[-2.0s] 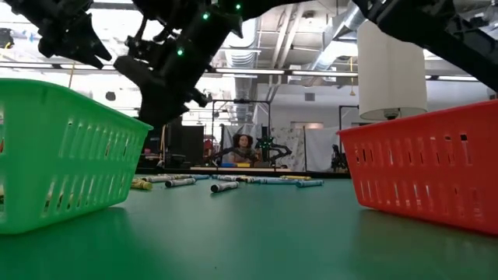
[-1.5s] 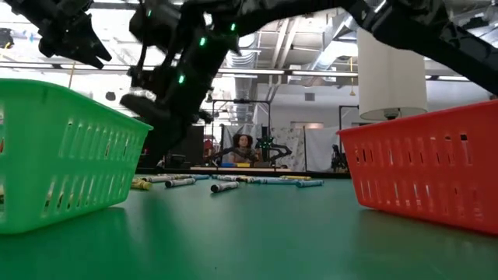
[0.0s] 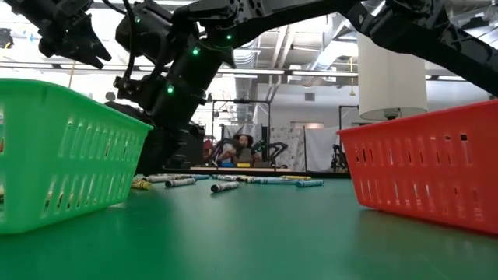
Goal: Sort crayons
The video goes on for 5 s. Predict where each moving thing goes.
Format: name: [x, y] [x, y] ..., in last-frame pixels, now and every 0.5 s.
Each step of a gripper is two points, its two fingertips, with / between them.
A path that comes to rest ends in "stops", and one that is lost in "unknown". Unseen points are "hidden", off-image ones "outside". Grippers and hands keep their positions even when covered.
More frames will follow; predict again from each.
yellow crayon: [140, 180] [143, 180] [146, 181] [117, 136] [79, 80] [42, 23] hidden hidden hidden hidden hidden
robot's right gripper: [131, 173]/[146, 171] [138, 180]/[151, 177] [148, 180]/[149, 180] [144, 151]/[144, 151] [112, 74]/[112, 74] [63, 27]/[63, 27] [54, 27]/[54, 27] [37, 84]/[37, 84] [45, 110]/[45, 110] [36, 144]/[38, 144] [27, 141]/[44, 148]

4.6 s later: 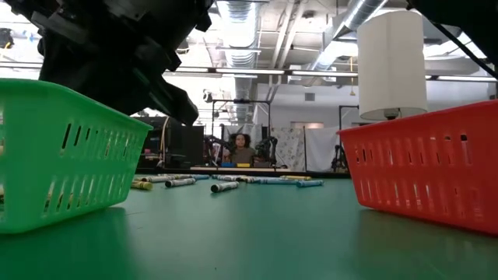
robot's right gripper: [35, 144]/[40, 146] [26, 140]/[43, 147] [40, 78]/[53, 87] outside [281, 48]/[283, 48] [316, 91]/[317, 91] [310, 135]/[312, 135] [306, 159]/[312, 159] [261, 130]/[266, 132] [179, 84]/[187, 90] [111, 74]/[124, 82]

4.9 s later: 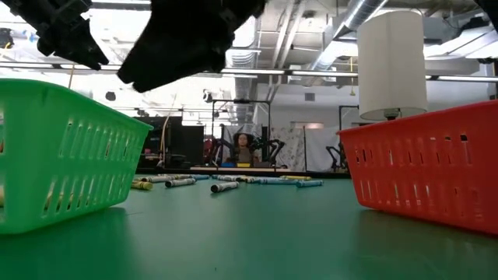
robot's right gripper: [128, 78]/[139, 86] [195, 54]/[206, 57] [254, 70]/[262, 70] [342, 59]/[350, 60] [456, 93]/[472, 93] [481, 141]/outside [479, 173]/outside [481, 194]/outside [488, 195]/[494, 195] [475, 176]/[476, 176] [432, 118]/[433, 118]

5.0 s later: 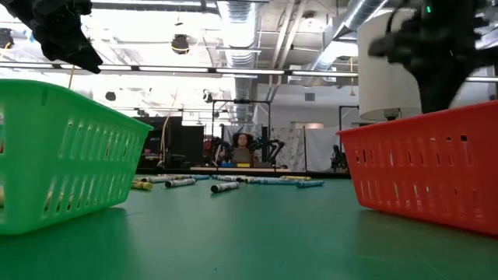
yellow crayon: hidden [289, 86] [197, 69] hidden hidden hidden hidden hidden hidden hidden hidden
robot's right gripper: [432, 118]/[433, 118] [309, 85]/[309, 85] [194, 79]/[194, 79] [81, 30]/[81, 30] outside [4, 96]/[5, 96] [19, 120]/[22, 122] [22, 120]/[36, 130] [177, 16]/[179, 24] [263, 40]/[264, 43] [267, 101]/[269, 102]

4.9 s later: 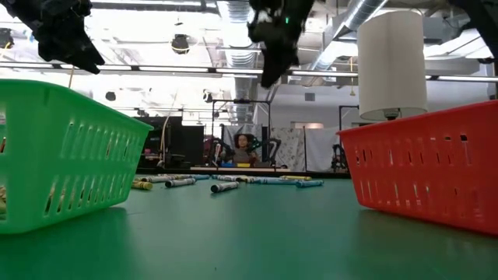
blue crayon: [268, 179] [268, 179] [268, 179] [268, 179] [268, 179] [269, 179] [274, 178] [294, 149] [360, 112] hidden hidden
robot's right gripper: [265, 88]/[267, 89] [274, 143]/[276, 143] [265, 155]/[268, 156] [268, 165]/[270, 166] [266, 166]/[269, 167] [270, 184]/[273, 184] [277, 185]/[277, 185] [284, 145]/[284, 145] [365, 114]/[365, 114] [433, 87]/[433, 87] [493, 121]/[493, 121]

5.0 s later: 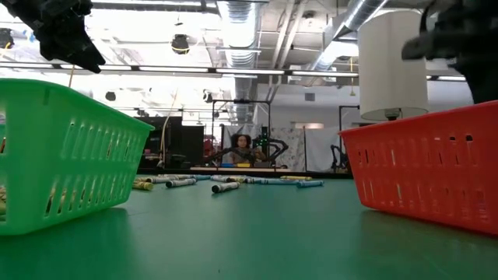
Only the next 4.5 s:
robot's right gripper: [493, 121]/[493, 121] [477, 158]/[477, 158] [470, 174]/[471, 173] [465, 174]/[476, 173] [460, 163]/[470, 162] [393, 91]/[397, 92] [324, 83]/[322, 84] [310, 117]/[305, 116] [319, 174]/[313, 172] [312, 179]/[306, 178]

